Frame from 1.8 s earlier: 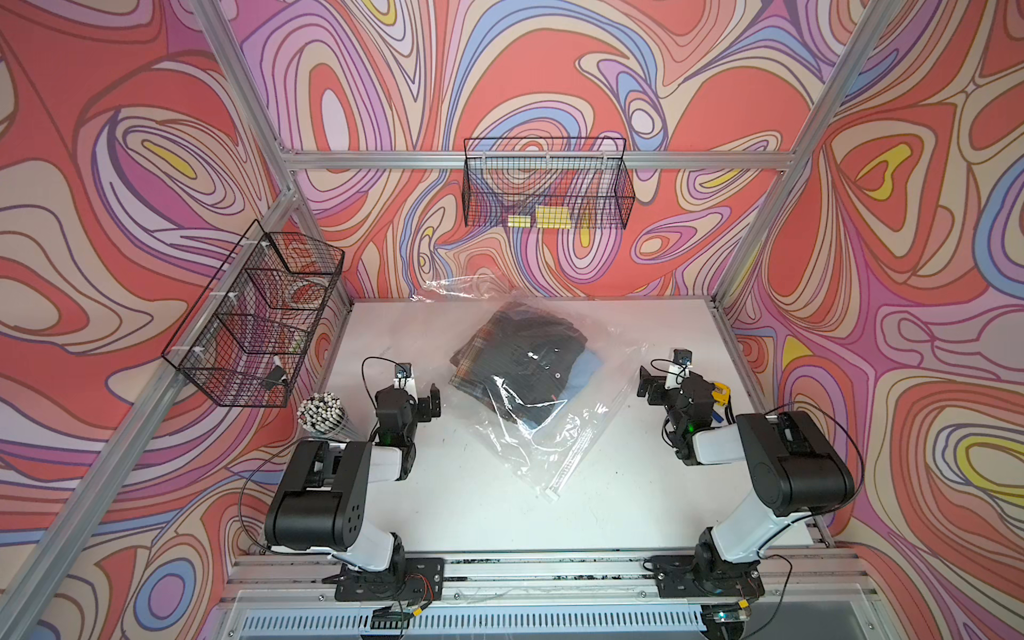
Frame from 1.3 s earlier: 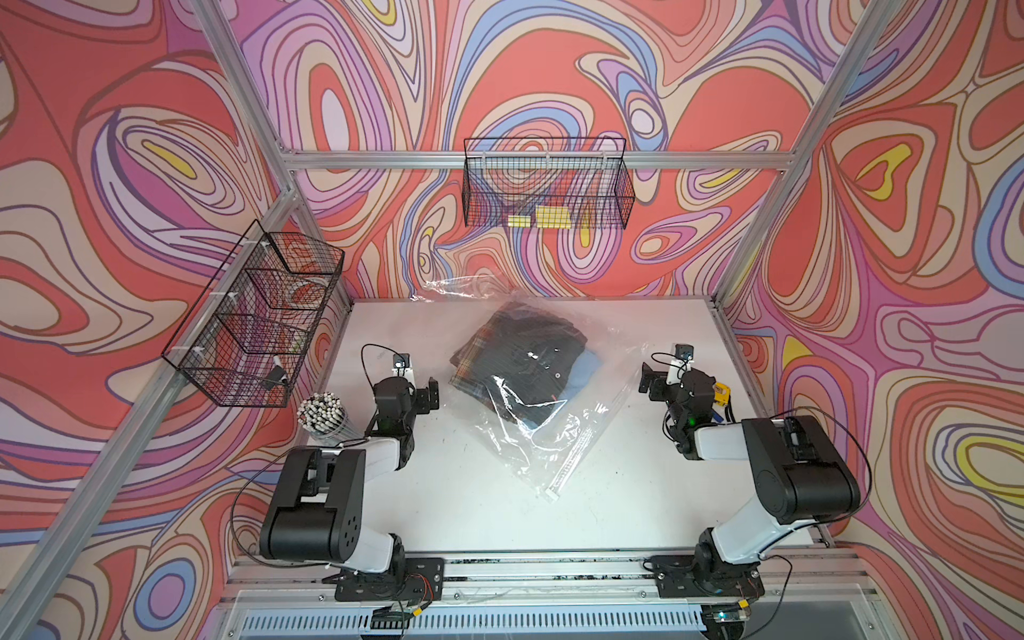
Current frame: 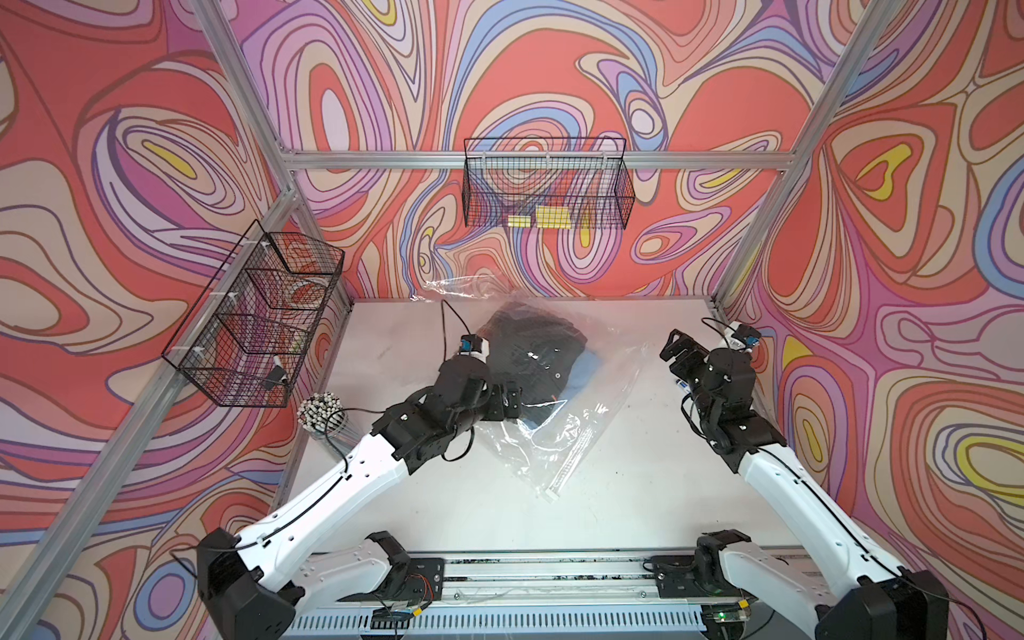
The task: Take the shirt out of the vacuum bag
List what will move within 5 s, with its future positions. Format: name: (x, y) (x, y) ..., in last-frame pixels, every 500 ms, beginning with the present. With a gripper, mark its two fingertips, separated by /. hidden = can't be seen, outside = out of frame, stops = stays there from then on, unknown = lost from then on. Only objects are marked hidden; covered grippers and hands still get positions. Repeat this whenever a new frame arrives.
robot's left gripper: (481, 388)/(523, 387) (578, 420)/(624, 433) (579, 413)/(615, 427) (574, 394)/(591, 400) (583, 383)/(584, 383) (574, 363)/(574, 363) (572, 366)/(572, 366) (566, 369)/(566, 369) stops
robot's right gripper: (673, 332)/(706, 355) (676, 340)/(710, 363) (686, 335)/(721, 358) (687, 334)/(720, 355) (678, 344)/(708, 365) (651, 376)/(665, 402) (593, 413)/(607, 437) (559, 388)/(571, 407) (549, 374)/(559, 391) (544, 375)/(557, 390) (537, 386)/(546, 398)

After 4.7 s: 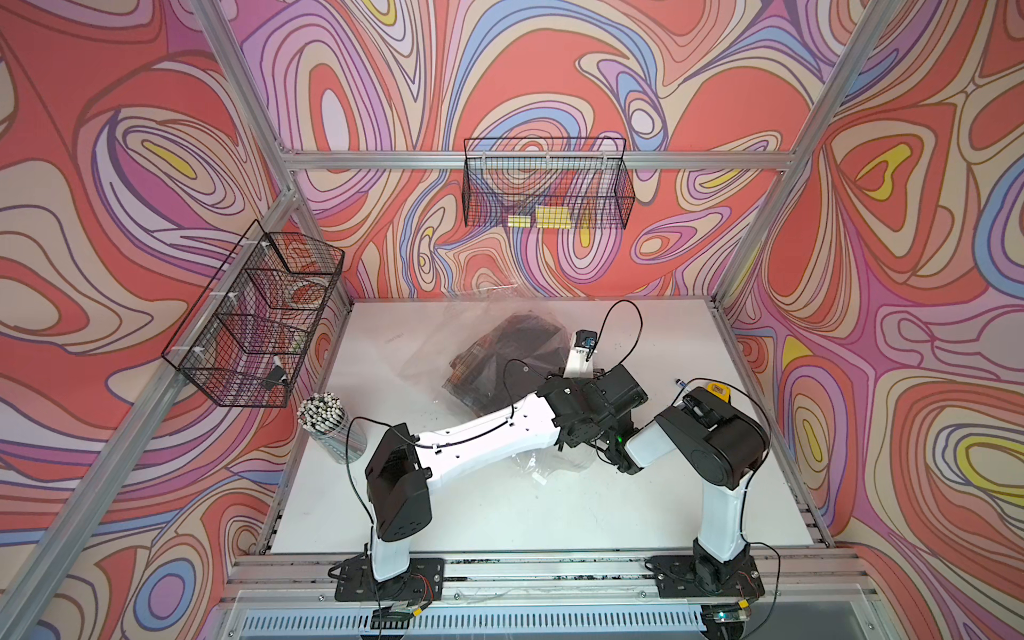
dark grey shirt: (512, 366) (512, 366) (510, 365) (509, 365) (508, 365) (513, 372) (517, 378) (518, 380) (519, 381) (521, 385) (525, 388)
robot's left gripper: (563, 371)/(564, 371) (561, 370)/(561, 370) (557, 370)/(557, 370) (556, 369)/(556, 369) (554, 368)/(554, 368) (537, 360)/(537, 360) (531, 354)/(531, 354) (527, 352)/(527, 352) stops
robot's right gripper: (541, 386)/(552, 402) (538, 385)/(546, 394) (535, 382)/(542, 391) (535, 381)/(544, 389) (533, 384)/(536, 387) (533, 379)/(535, 380) (536, 380)/(538, 381) (533, 381)/(541, 386) (533, 392)/(544, 396) (539, 416)/(550, 419) (548, 419)/(550, 419)

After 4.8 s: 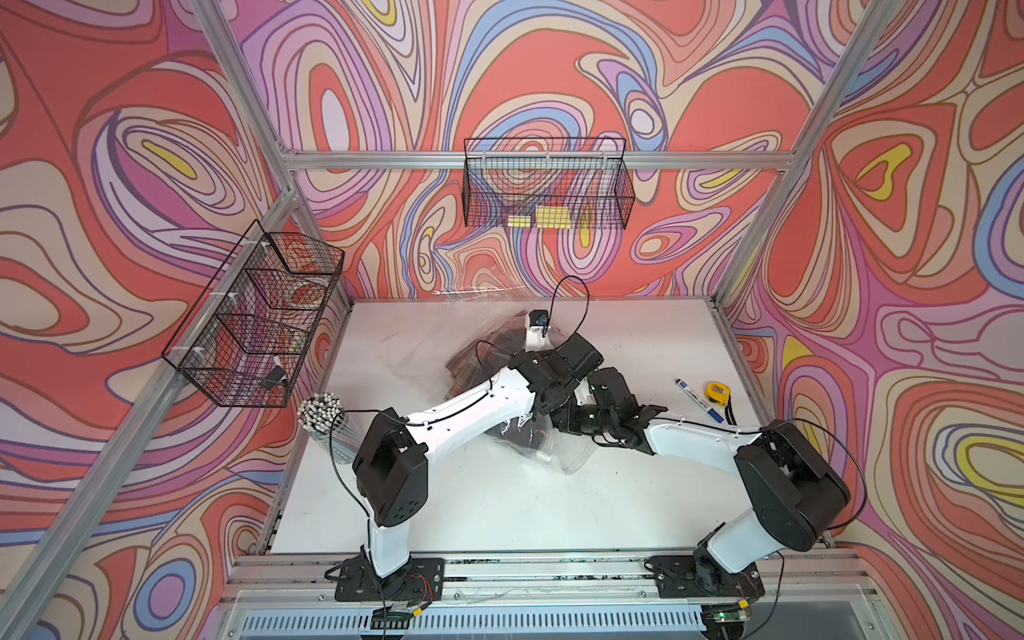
dark grey shirt: (522, 386) (530, 391) (546, 398) (578, 406) (612, 409) (633, 405) (648, 395) (655, 400) (644, 420) stops
robot's left gripper: (524, 354)/(524, 354) (521, 353)/(521, 353) (519, 352)/(519, 352) (515, 353)/(515, 353) (507, 356)/(507, 356) (506, 357)/(506, 357) (501, 355)/(501, 355) (496, 355)/(496, 355) (494, 356)/(494, 356) (493, 355)/(493, 355) (482, 354)/(482, 354)
robot's right gripper: (546, 419)/(547, 419) (558, 416)/(559, 416) (569, 425)/(571, 425) (609, 431)/(610, 431) (654, 401)/(656, 401) (665, 411)/(667, 411) (690, 376)/(692, 377) (658, 425)/(660, 426) (648, 439)/(650, 439) (620, 439)/(637, 447) (607, 420)/(630, 427)

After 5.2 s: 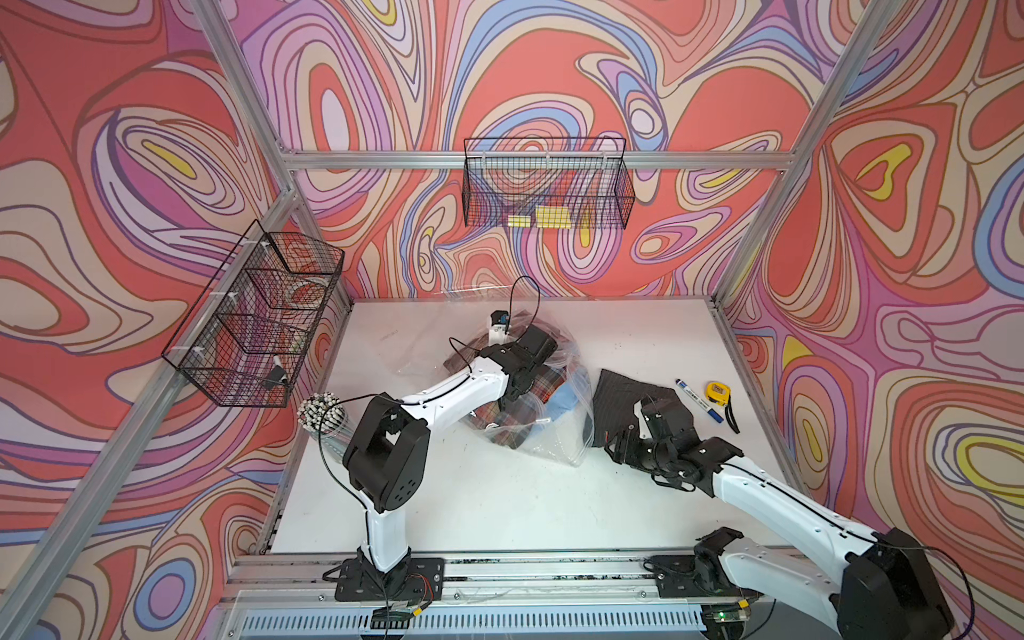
red plaid shirt: (514, 387) (514, 387) (514, 387) (512, 388) (511, 389) (510, 389) (509, 389) (510, 390) (516, 399) (536, 410) (585, 400)
robot's left gripper: (482, 356)/(482, 356) (485, 359)/(485, 359) (494, 356)/(494, 356) (495, 370)/(495, 370) stops
robot's right gripper: (606, 447)/(628, 455) (600, 425)/(620, 432) (562, 417)/(577, 422) (543, 408)/(557, 413) (530, 397)/(542, 403) (523, 382)/(533, 387) (522, 383)/(526, 385) (525, 379)/(526, 380) (530, 388)/(531, 389) (549, 395)/(550, 395) (603, 379)/(605, 379)

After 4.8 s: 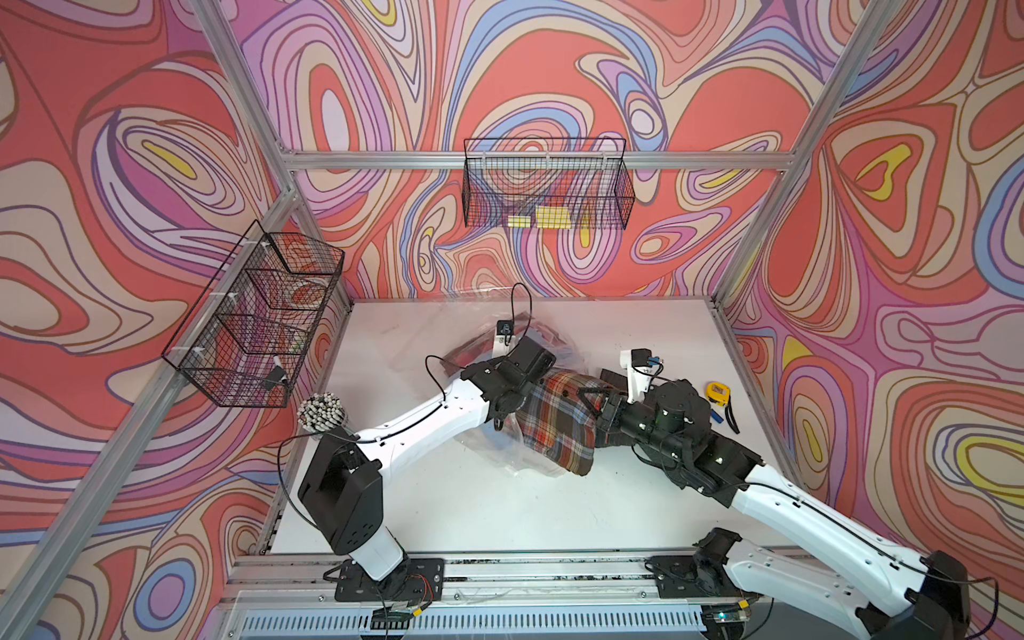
red plaid shirt: (558, 414) (626, 379) (637, 381) (667, 389) (653, 394) (645, 403) stops
robot's left gripper: (500, 369)/(500, 369) (502, 371)/(502, 371) (502, 371)/(502, 371) (503, 372)/(503, 372) (506, 370)/(506, 370) (507, 368)/(507, 368) (509, 371)/(509, 371) (502, 370)/(513, 372) (484, 370)/(526, 373) stops
robot's right gripper: (579, 391)/(580, 391) (647, 356)/(650, 357) (653, 350)/(656, 351) (659, 363)/(661, 364) (652, 361)/(655, 362) (648, 392)/(651, 394) (638, 414)/(656, 423) (636, 405)/(663, 421) (642, 427)/(671, 452) (611, 442)/(640, 461) (616, 431)/(642, 449)

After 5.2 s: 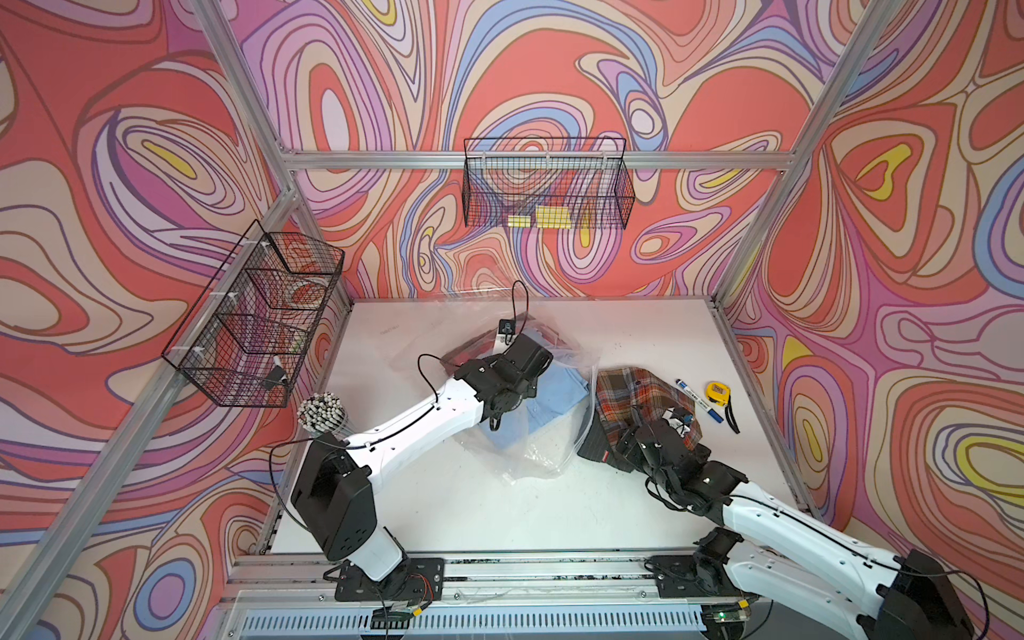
robot's right gripper: (621, 432)/(647, 452) (625, 442)/(649, 463) (620, 437)/(641, 454) (620, 440)/(628, 446) (623, 440)/(624, 441) (611, 430)/(629, 446) (614, 437)/(620, 442) (613, 429)/(614, 430) (583, 419)/(593, 430) (616, 411)/(632, 430) (636, 435)/(650, 456)

